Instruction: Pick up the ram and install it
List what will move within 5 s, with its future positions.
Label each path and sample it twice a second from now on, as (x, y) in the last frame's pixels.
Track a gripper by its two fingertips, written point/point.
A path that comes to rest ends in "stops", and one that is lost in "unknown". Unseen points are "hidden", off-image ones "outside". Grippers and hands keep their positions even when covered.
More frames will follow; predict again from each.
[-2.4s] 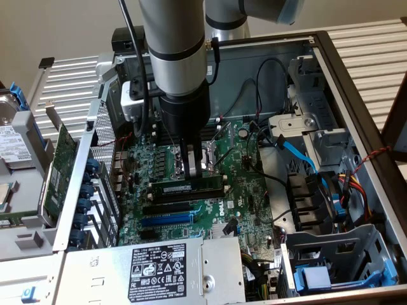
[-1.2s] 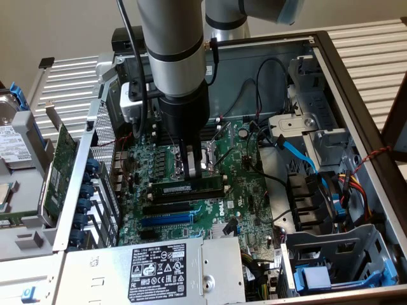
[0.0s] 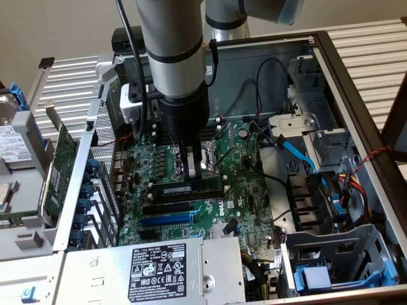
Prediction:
black two-finger gripper: (196, 190)/(195, 187) (196, 192)/(196, 188) (196, 192)/(196, 189) (196, 190)/(195, 187) (196, 189)/(195, 185) (195, 187)/(195, 184) (195, 186)/(195, 182) (194, 186)/(194, 182) (192, 185)/(192, 182) (190, 186)/(189, 183) (189, 186)/(188, 182)

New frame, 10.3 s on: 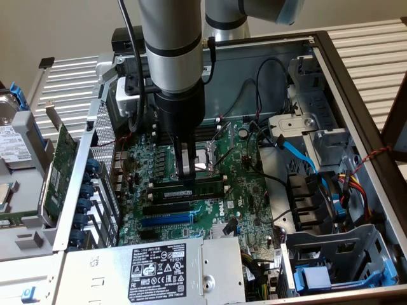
black two-finger gripper: (189, 186)/(188, 182) (189, 186)/(188, 183) (189, 186)/(188, 182) (188, 183)/(188, 179) (188, 180)/(187, 176) (188, 177)/(187, 173) stops

